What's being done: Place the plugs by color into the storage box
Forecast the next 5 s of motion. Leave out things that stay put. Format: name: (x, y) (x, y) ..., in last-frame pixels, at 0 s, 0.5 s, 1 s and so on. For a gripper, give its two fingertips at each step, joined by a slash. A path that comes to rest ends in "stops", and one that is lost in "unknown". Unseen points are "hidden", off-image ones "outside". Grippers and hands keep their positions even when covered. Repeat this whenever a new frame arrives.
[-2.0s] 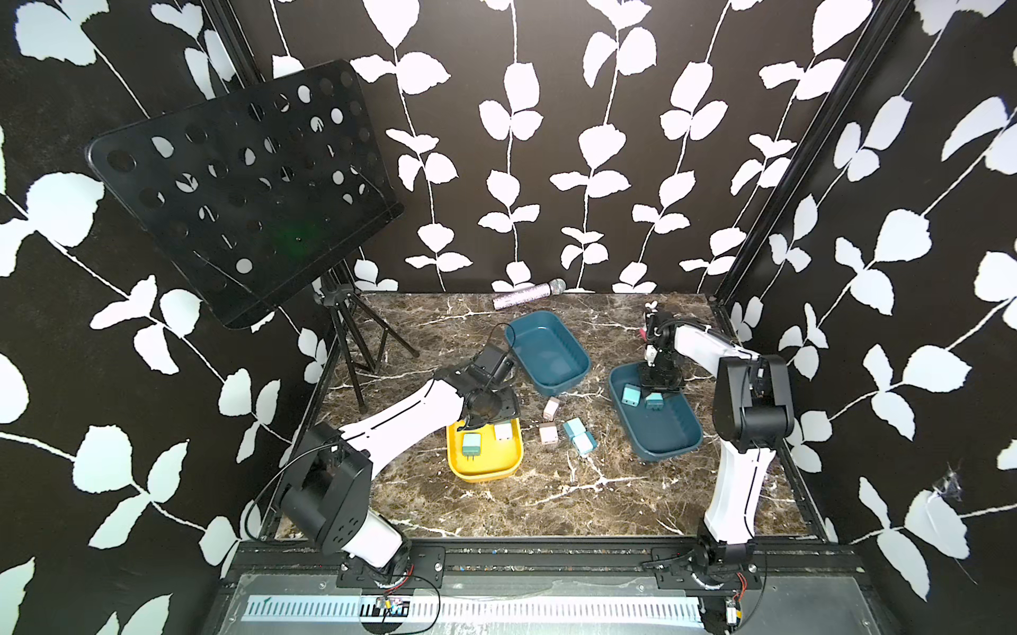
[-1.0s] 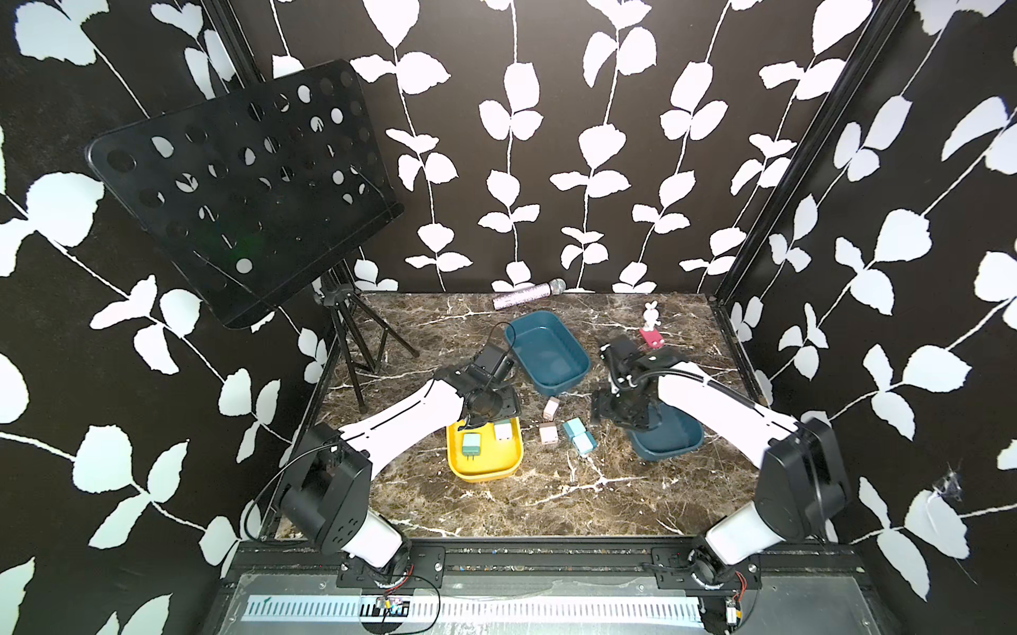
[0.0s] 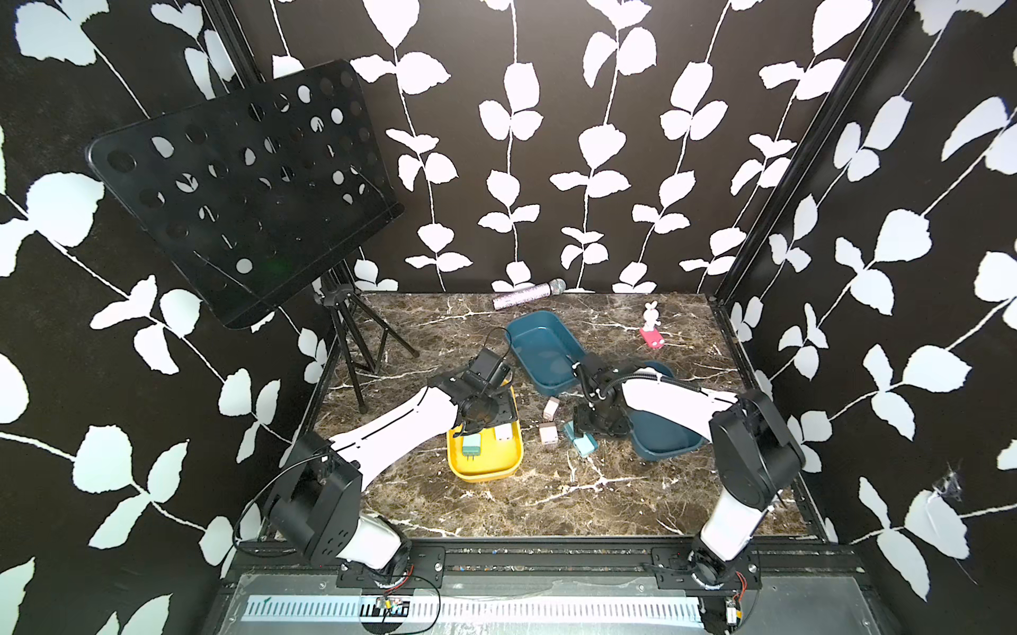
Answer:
light blue plug: (585, 444) (604, 457) (604, 458) (605, 458) (601, 464) (612, 452) (656, 417) (668, 423) stops
robot's right gripper: (579, 437)/(605, 441) (595, 461)/(621, 462) (592, 461)/(619, 461) (584, 453)/(609, 447) (586, 467)/(606, 464) (584, 451)/(598, 450) (645, 393)/(659, 396) (658, 424)/(673, 427) (655, 406)/(683, 412) (585, 402)/(612, 409) (576, 403)/(600, 406)

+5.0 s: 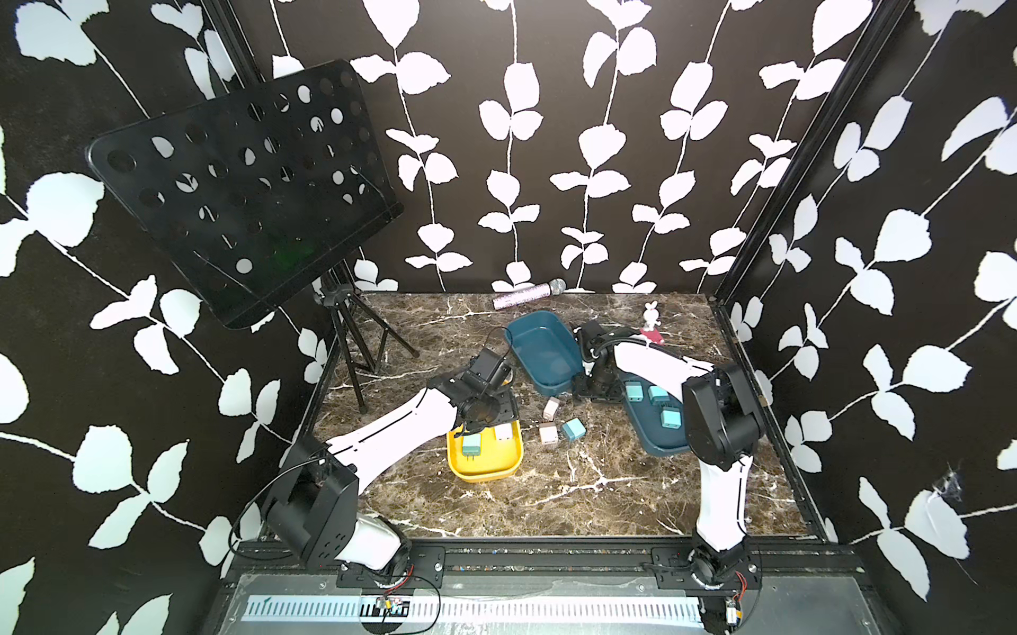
dark teal tray: (547, 352) (550, 357) (570, 370) stops
light blue plug: (574, 429) (575, 433) (578, 444) (578, 446) (578, 446) hidden (656, 413) (650, 420) stops
robot's left gripper: (489, 418)/(514, 410) (489, 418)/(514, 410) (487, 422)/(512, 414) (487, 422)/(512, 414) (483, 424)/(508, 416) (482, 425)/(507, 417) (481, 429)/(506, 420) (481, 428)/(506, 420) (481, 423)/(506, 415) (467, 407)/(492, 397) (459, 418)/(484, 408)
robot's right gripper: (575, 404)/(599, 407) (577, 422)/(601, 420) (589, 440)/(615, 434) (568, 451)/(593, 441) (568, 450)/(584, 445) (578, 443)/(592, 439) (645, 401)/(660, 403) (639, 417)/(653, 419) (636, 416)/(661, 420) (601, 408)/(627, 408) (564, 409)/(585, 410)

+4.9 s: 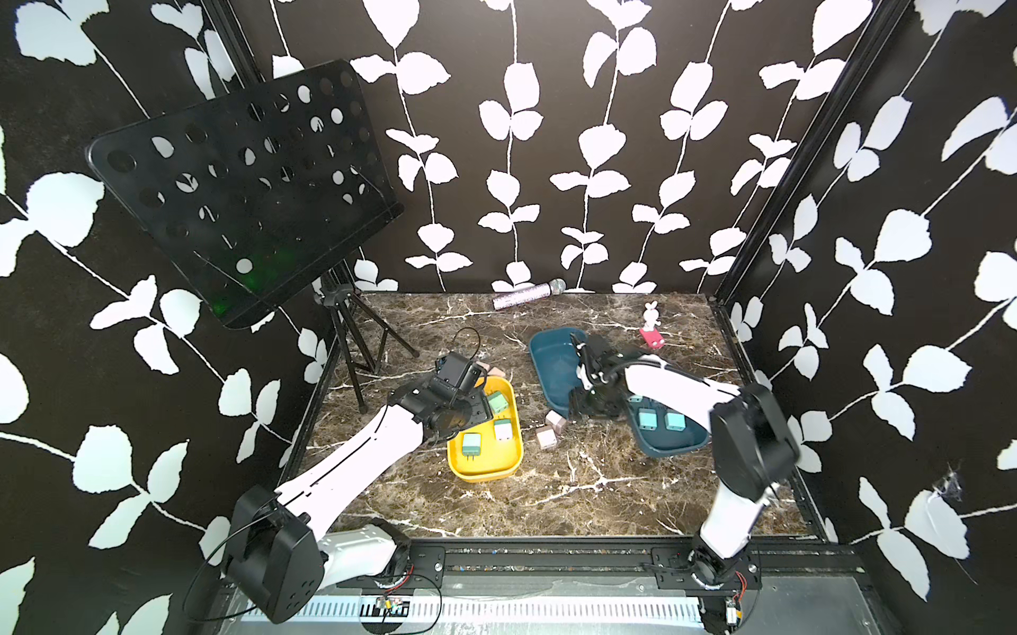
yellow tray: (483, 429) (483, 429) (473, 431) (446, 438) (429, 443) stops
dark teal tray: (566, 371) (564, 357) (562, 347) stops
pink plug: (555, 421) (555, 421) (555, 420) (555, 419) (555, 419) (560, 378) (562, 330) (549, 339) stops
green plug: (472, 444) (472, 444) (463, 447) (440, 452) (423, 456) stops
green plug: (502, 430) (502, 430) (493, 434) (469, 442) (450, 449) stops
green plug: (497, 403) (497, 403) (490, 406) (470, 414) (458, 419) stops
green plug: hidden hidden (463, 413) (445, 417) (433, 421) (429, 422) (429, 422) hidden (429, 422) stops
robot's left gripper: (460, 419)/(485, 408) (447, 423)/(473, 412) (424, 431)/(450, 417) (416, 450)/(441, 437) (352, 465)/(375, 443) (386, 446)/(409, 426) (400, 441)/(423, 422) (421, 432)/(445, 415) (436, 419)/(460, 405) (445, 413)/(469, 399) (447, 412)/(471, 398)
robot's right gripper: (570, 417)/(592, 418) (555, 387)/(578, 387) (549, 422)/(571, 419) (546, 424)/(564, 419) (550, 423)/(559, 421) (548, 394)/(556, 393) (553, 329)/(560, 330) (537, 339)/(548, 342) (541, 337)/(560, 341) (546, 373)/(572, 368) (545, 443)/(575, 439)

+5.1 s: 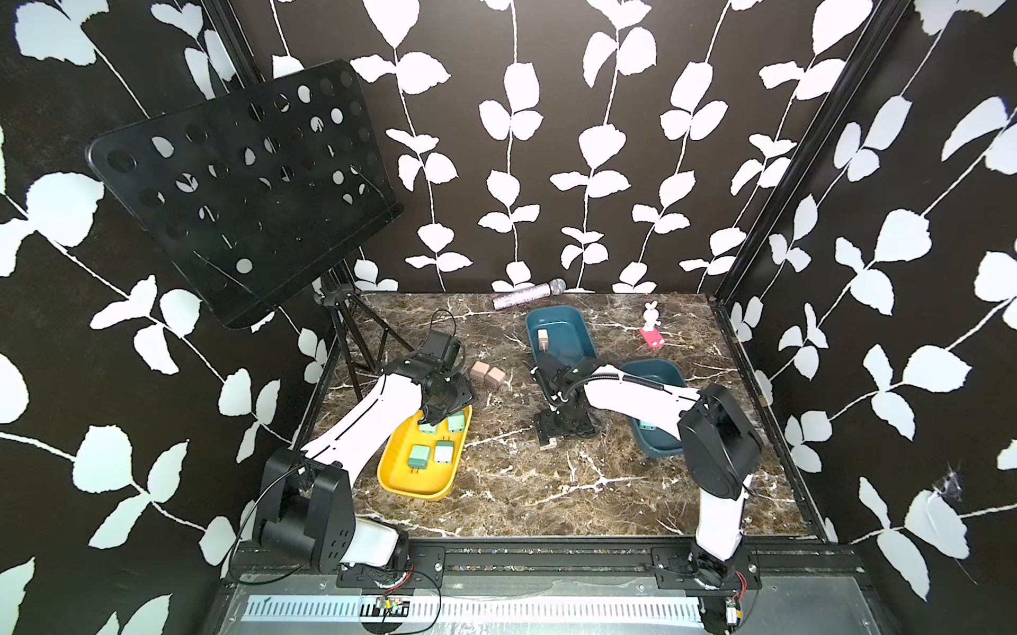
dark teal tray: (561, 346) (561, 346) (561, 346) (561, 346) (561, 346) (564, 350) (571, 359) (579, 368) stops
pink plug: (542, 340) (542, 340) (542, 340) (542, 338) (542, 337) hidden hidden (559, 351) stops
pink plug: (547, 438) (547, 438) hidden hidden (549, 362) (551, 362) (556, 367) (562, 371) stops
robot's left gripper: (447, 413)/(471, 399) (445, 419)/(468, 404) (444, 418)/(467, 403) (443, 417)/(467, 402) (443, 416)/(466, 400) (447, 387)/(472, 375) (447, 388)/(473, 378) (487, 363)/(513, 359) (494, 373)/(519, 373) (493, 368)/(517, 369) (485, 366)/(509, 369)
robot's right gripper: (541, 443)/(571, 440) (543, 447)/(557, 444) (553, 348)/(565, 349) (546, 367)/(557, 367) (544, 361)/(567, 361) (527, 354)/(552, 356) (558, 368)/(580, 370) (562, 394)/(587, 396) (586, 384)/(613, 388) (588, 395)/(615, 398) (588, 400)/(615, 404)

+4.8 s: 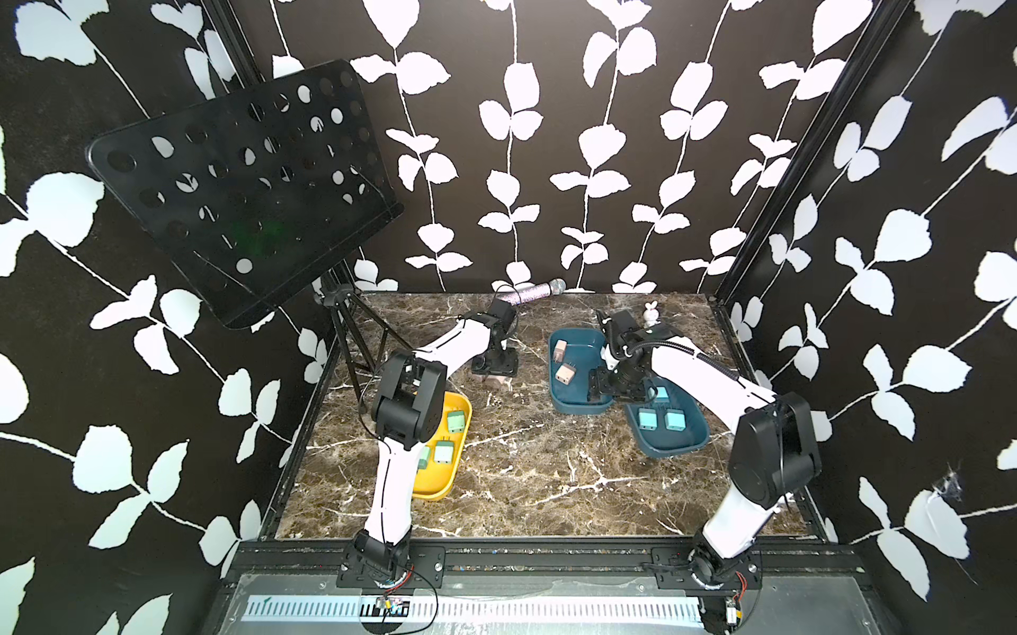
pink plug: hidden (478, 371) hidden hidden (539, 351) (536, 372) (534, 386) hidden (540, 384) (538, 385) (532, 388)
robot's left gripper: (489, 373)/(512, 374) (467, 360)/(491, 362) (468, 370)/(491, 372) (473, 375)/(489, 377) (495, 328)/(511, 329) (573, 370)/(590, 370) (506, 358)/(529, 355) (522, 407)/(551, 396) (530, 391)/(552, 376) (529, 381)/(547, 374) (523, 386)/(536, 385)
robot's right gripper: (589, 399)/(616, 403) (587, 400)/(615, 404) (588, 402)/(615, 407) (590, 403)/(617, 407) (598, 395)/(625, 401) (630, 400)/(658, 410) (630, 409)/(658, 420) (630, 417)/(658, 427) (630, 417)/(659, 427) (630, 417)/(659, 427) (626, 396)/(653, 406)

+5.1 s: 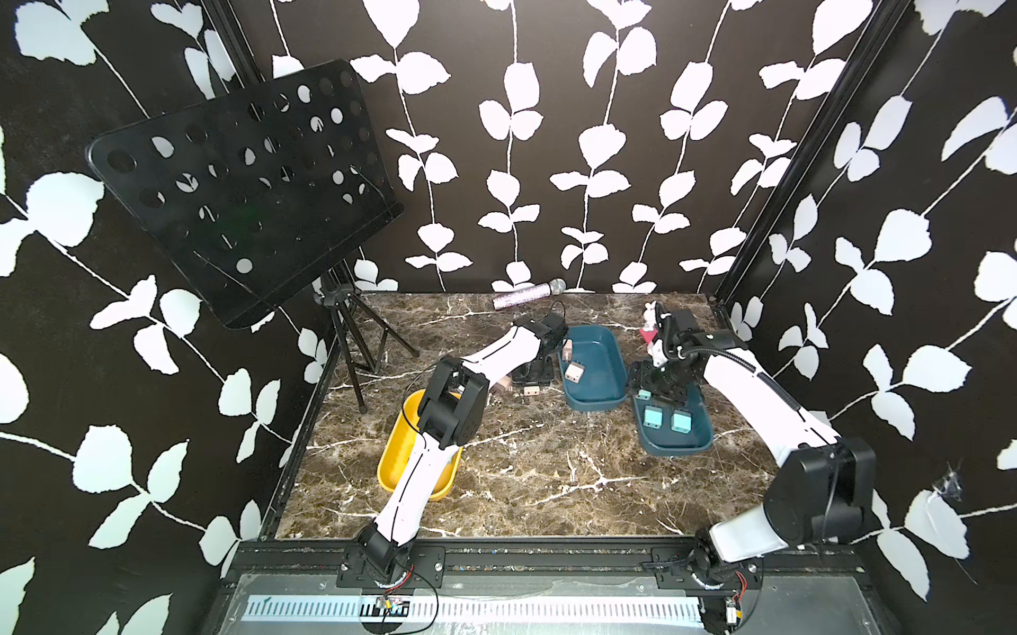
dark teal tray: (594, 367) (594, 367) (594, 367) (556, 371) stops
pink plug: (567, 349) (567, 349) (567, 349) hidden hidden hidden (543, 351) stops
pink plug: (574, 371) (574, 371) (574, 371) (540, 373) hidden hidden (540, 373) stops
pink plug: (531, 389) (529, 381) (529, 373) (545, 365) (561, 387) stops
robot's left gripper: (523, 386)/(536, 385) (520, 378)/(535, 378) (521, 367)/(536, 366) (539, 358)/(554, 358) (557, 382)/(571, 384) (554, 381)/(576, 386) (506, 349)/(533, 351) (487, 373)/(519, 378) (489, 382)/(512, 386) (492, 386)/(505, 388) (506, 356)/(520, 356)
robot's right gripper: (624, 390)/(652, 400) (602, 338)/(627, 345) (596, 350)/(619, 356) (570, 361)/(594, 368) (615, 355)/(640, 366) (619, 376)/(644, 388) (619, 381)/(644, 394) (621, 387)/(646, 400) (623, 389)/(649, 402) stops

